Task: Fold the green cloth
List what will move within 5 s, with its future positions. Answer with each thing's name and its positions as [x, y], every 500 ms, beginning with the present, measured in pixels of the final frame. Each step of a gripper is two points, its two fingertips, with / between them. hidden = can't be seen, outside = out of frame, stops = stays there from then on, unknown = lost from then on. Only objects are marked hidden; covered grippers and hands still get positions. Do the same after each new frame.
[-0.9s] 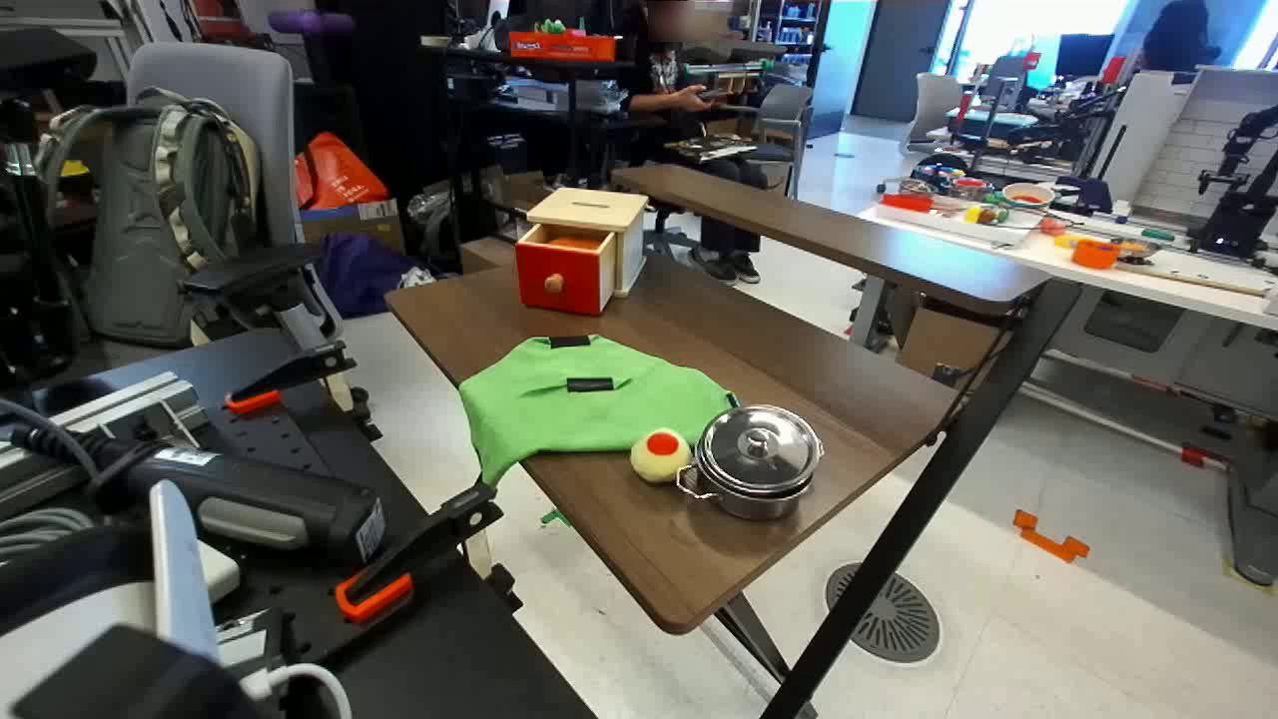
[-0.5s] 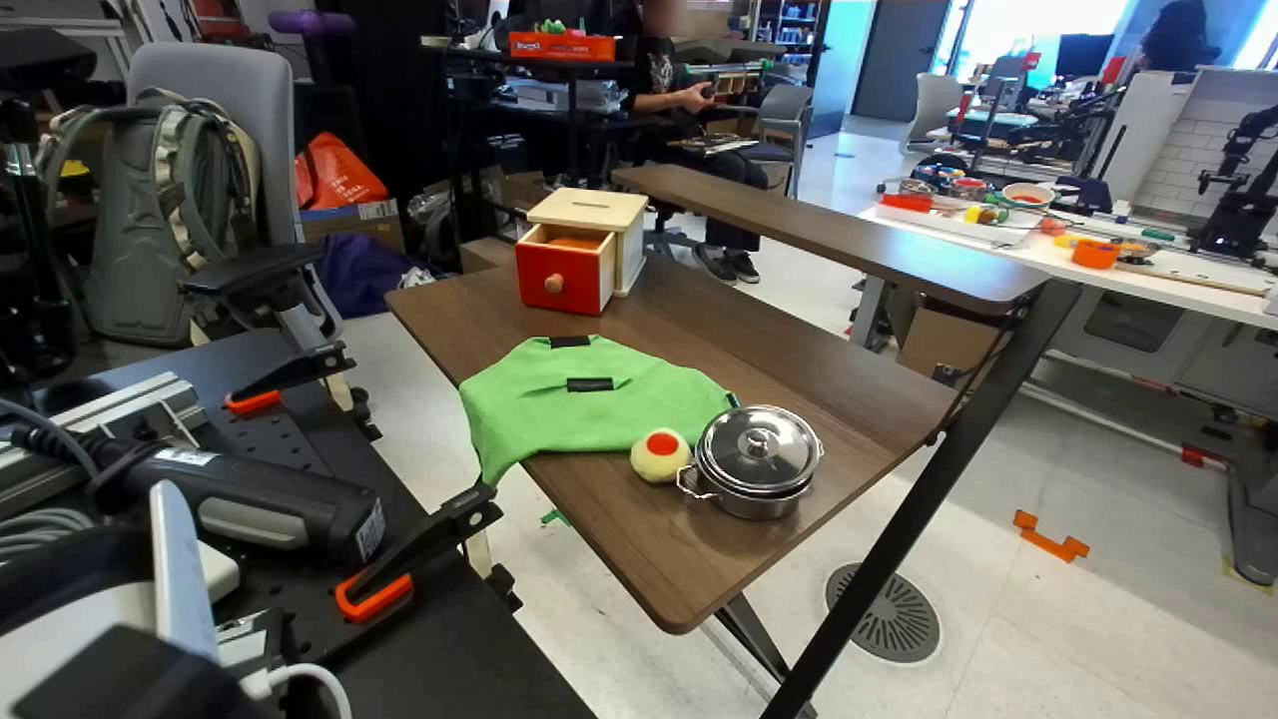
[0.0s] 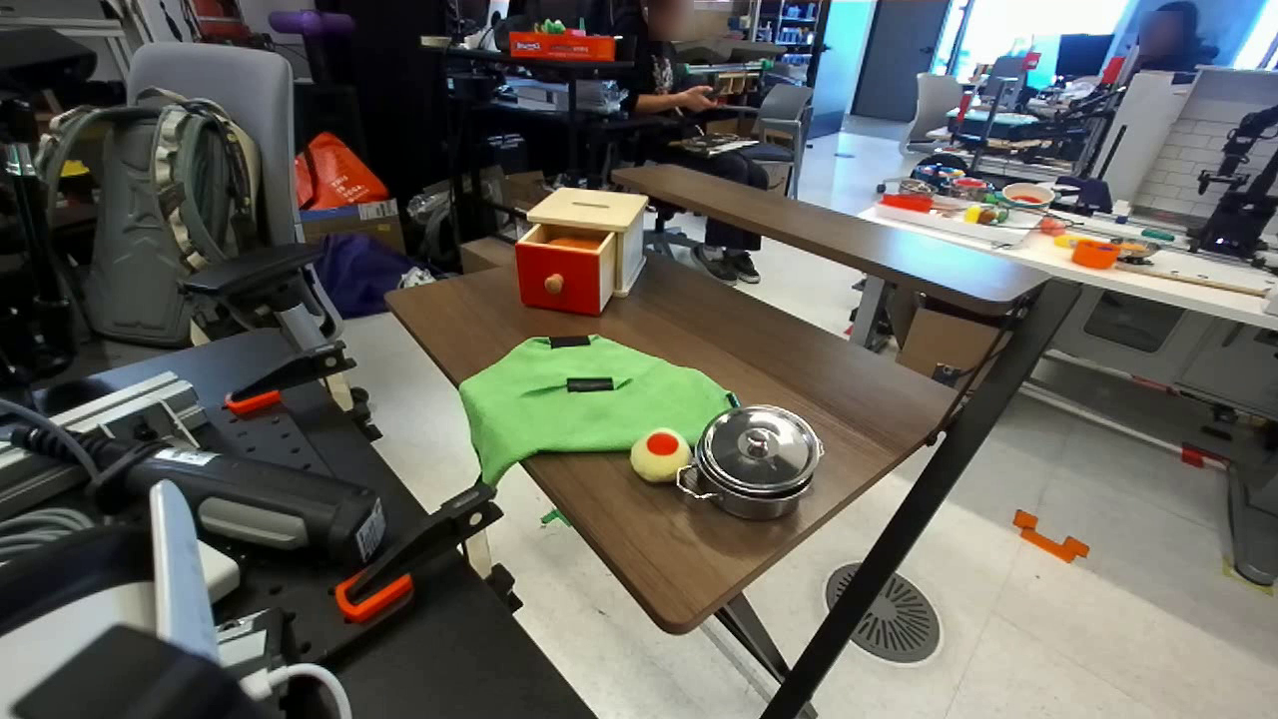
gripper: outside [432, 91]/[402, 62] [489, 231]/[471, 189] [519, 300]/[505, 256] [517, 350]/[503, 307] [530, 358]/[515, 316] [541, 348]/[530, 319] [548, 339]/[546, 334] [558, 354]/[552, 338] [562, 360]/[554, 340] [562, 349]/[562, 348]

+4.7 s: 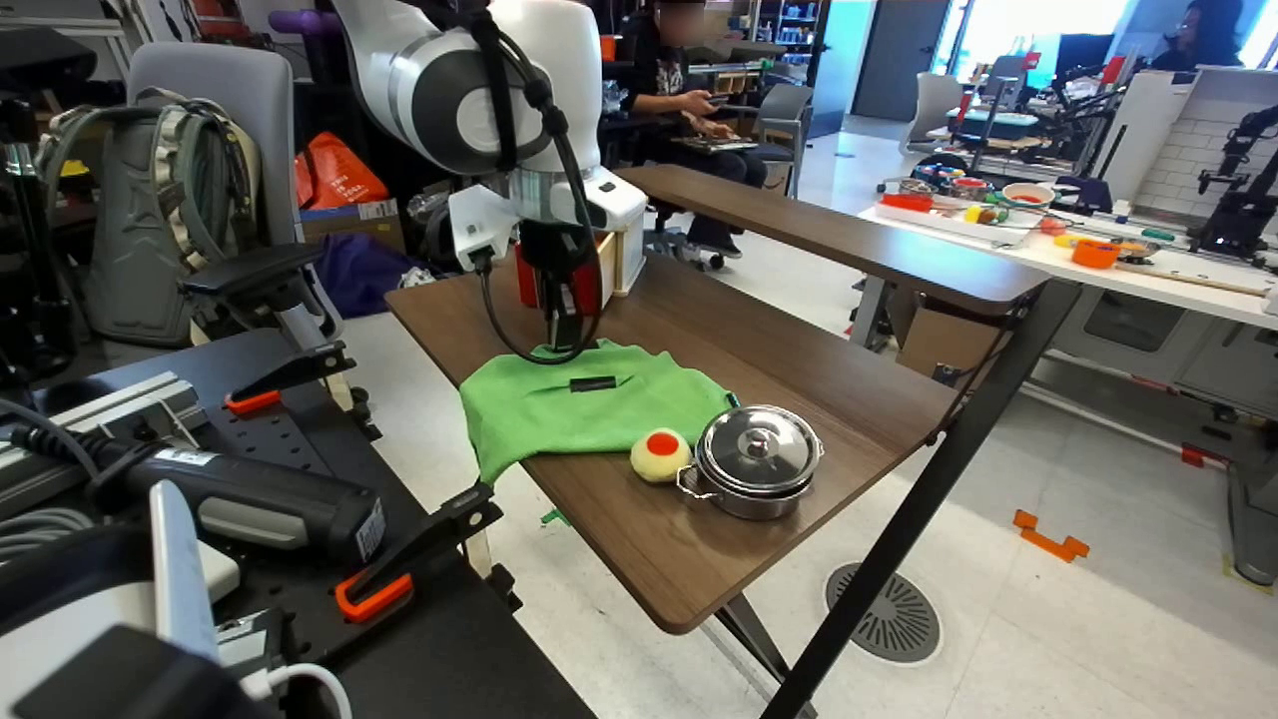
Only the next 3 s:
green cloth: [579, 403] [577, 388] [575, 374] [579, 384] [582, 393] stops
gripper: [562, 358]/[558, 346] [562, 340]/[562, 339] [558, 293]/[557, 292] [570, 329]/[569, 328] [577, 379]/[577, 377] [575, 413]/[575, 405] [587, 391]/[583, 352]

